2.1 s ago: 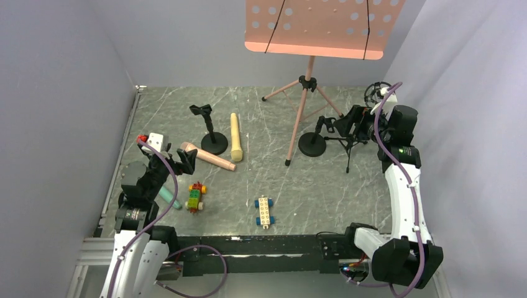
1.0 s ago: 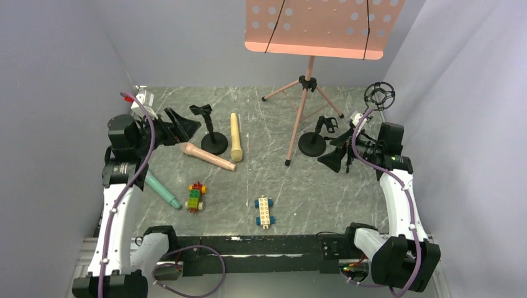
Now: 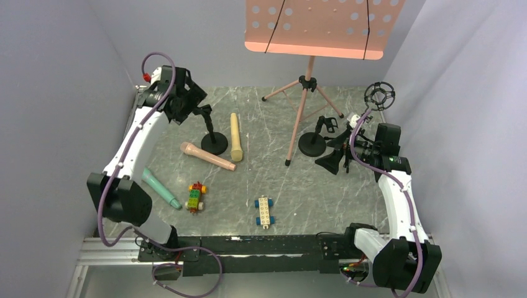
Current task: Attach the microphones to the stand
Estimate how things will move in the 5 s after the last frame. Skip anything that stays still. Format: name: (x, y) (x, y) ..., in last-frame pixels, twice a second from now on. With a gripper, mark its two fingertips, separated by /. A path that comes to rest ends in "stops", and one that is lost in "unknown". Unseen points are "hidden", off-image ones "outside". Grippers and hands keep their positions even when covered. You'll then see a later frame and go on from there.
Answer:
black round-base microphone stand with clamp: (211, 133) (211, 133) (213, 133) (216, 131) (219, 126) (221, 128) (223, 128) (226, 129) (231, 136) (238, 143) (247, 147)
yellow microphone: (236, 138) (236, 138) (236, 138) (238, 138) (243, 137) (244, 137) (244, 137) (244, 137) (247, 137) (253, 136) (253, 136)
robot's left gripper: (187, 115)/(203, 98) (195, 117)/(206, 102) (203, 110)/(206, 106) (204, 111)/(207, 108) (210, 112)/(212, 110) (212, 113)/(214, 111) (213, 112)/(215, 110) (215, 112)/(218, 110) (222, 120)/(224, 119) (229, 125)/(231, 124) (237, 130)/(240, 128)

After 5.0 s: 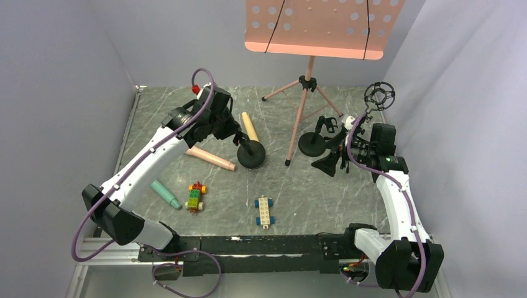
black round-base microphone stand with clamp: (247, 147) (256, 150) (262, 152) (260, 156) (263, 157) (263, 157) (263, 157) (263, 157) (263, 157) (268, 164) (275, 174)
yellow microphone: (253, 136) (254, 135) (256, 135) (257, 135) (256, 134) (255, 134) (255, 134) (255, 134) (255, 134) (258, 132) (262, 128)
robot's left gripper: (237, 130)/(240, 128) (248, 135)/(250, 134) (257, 137)/(260, 136) (255, 142)/(258, 141) (257, 136)/(271, 130) (238, 135)/(262, 139) (201, 161)/(223, 163) (196, 165)/(218, 165) stops
robot's right gripper: (312, 163)/(321, 146) (311, 163)/(321, 146) (311, 164)/(320, 146) (310, 164)/(319, 146) (309, 164)/(318, 147) (302, 172)/(310, 153) (273, 160)/(283, 142) (255, 151)/(271, 137) (258, 150)/(264, 145) (271, 146)/(274, 141) (273, 166)/(273, 160)

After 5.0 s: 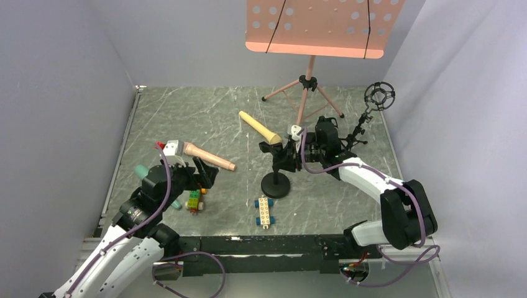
pink microphone: (207, 156) (207, 156) (207, 156) (207, 156) (207, 156) (207, 156) (207, 156) (205, 158) (205, 145) (218, 139) (219, 145)
robot's left gripper: (196, 168)/(217, 168) (198, 166)/(219, 167) (200, 162)/(221, 160) (200, 151)/(221, 151) (199, 164)/(216, 148) (200, 166)/(215, 150) (197, 164)/(210, 150) (198, 160)/(203, 154) (196, 140)/(204, 135) (222, 128)/(227, 134) (224, 140)/(228, 149)
robot's right gripper: (272, 165)/(273, 160) (283, 176)/(283, 155) (296, 169)/(299, 146) (290, 164)/(294, 143) (294, 165)/(298, 143) (296, 167)/(299, 145) (295, 168)/(298, 146) (296, 171)/(298, 149) (296, 174)/(297, 152) (293, 173)/(294, 151) (279, 171)/(282, 146)

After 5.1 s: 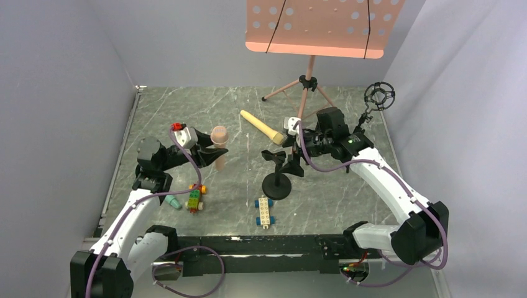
pink microphone: (219, 146) (218, 145) (218, 144) (224, 138) (244, 133) (257, 134) (260, 139) (262, 143) stops
robot's left gripper: (224, 140)/(228, 149) (223, 139)/(227, 148) (224, 138)/(227, 147) (228, 134)/(231, 143) (255, 120)/(256, 128) (263, 131)/(263, 139) (267, 134)/(267, 142) (270, 138)/(270, 145) (271, 138)/(272, 145) (271, 131)/(273, 150) (246, 134)/(256, 157)
robot's right gripper: (279, 170)/(282, 147) (273, 165)/(278, 145) (273, 167)/(278, 151) (276, 165)/(277, 157) (276, 165)/(277, 157) (276, 166)/(277, 157) (276, 166)/(277, 158) (276, 166)/(277, 157) (275, 172)/(278, 153) (277, 174)/(280, 151) (283, 180)/(285, 157)

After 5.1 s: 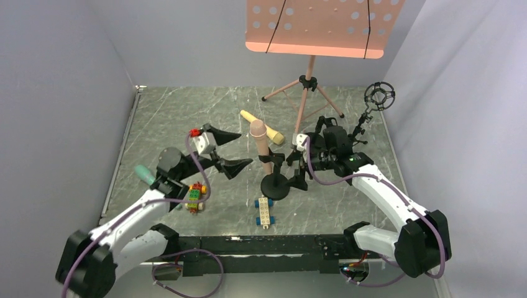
black round-base microphone stand with clamp: (275, 176) (275, 176) (274, 175) (261, 159) (237, 127) (225, 111) (219, 107) stops
pink microphone: (261, 145) (261, 145) (259, 142) (241, 124) (212, 91) (200, 75) (197, 71) (200, 70) stops
robot's left gripper: (241, 135)/(252, 158) (218, 152)/(235, 169) (215, 155)/(233, 171) (199, 148)/(220, 164) (189, 151)/(212, 163) (187, 151)/(211, 163) (187, 152)/(211, 164) (185, 152)/(210, 164) (185, 151)/(210, 163) (182, 150)/(207, 162) (194, 146)/(217, 156)
robot's right gripper: (283, 183)/(285, 160) (276, 178)/(278, 160) (271, 168)/(271, 164) (256, 148)/(257, 144) (228, 121)/(229, 117) (213, 100)/(215, 96) (208, 95)/(211, 91) (210, 97)/(213, 93) (207, 106)/(218, 92) (220, 112)/(230, 95) (259, 160)/(257, 136)

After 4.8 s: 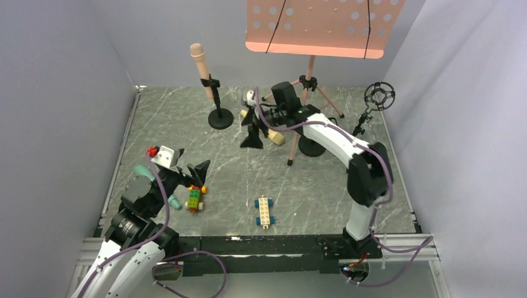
black round-base microphone stand with holder: (316, 138) (316, 138) (316, 138) (316, 138) (316, 138) (316, 138) (323, 144) (312, 163) (291, 176) (285, 173) (285, 171)
robot's left gripper: (185, 149)/(209, 159) (199, 134)/(221, 145) (195, 139)/(217, 153) (196, 139)/(218, 154) (196, 139)/(218, 154) (196, 139)/(218, 154) (196, 139)/(218, 154) (197, 139)/(218, 154) stops
robot's right gripper: (239, 146)/(241, 125) (290, 159)/(292, 133) (326, 145)/(340, 127) (332, 133)/(341, 127) (330, 128)/(338, 125) (327, 126)/(330, 123) (328, 130)/(328, 130) (320, 151)/(320, 151) (295, 168)/(295, 168) (288, 164)/(288, 162) (288, 165)/(288, 164)

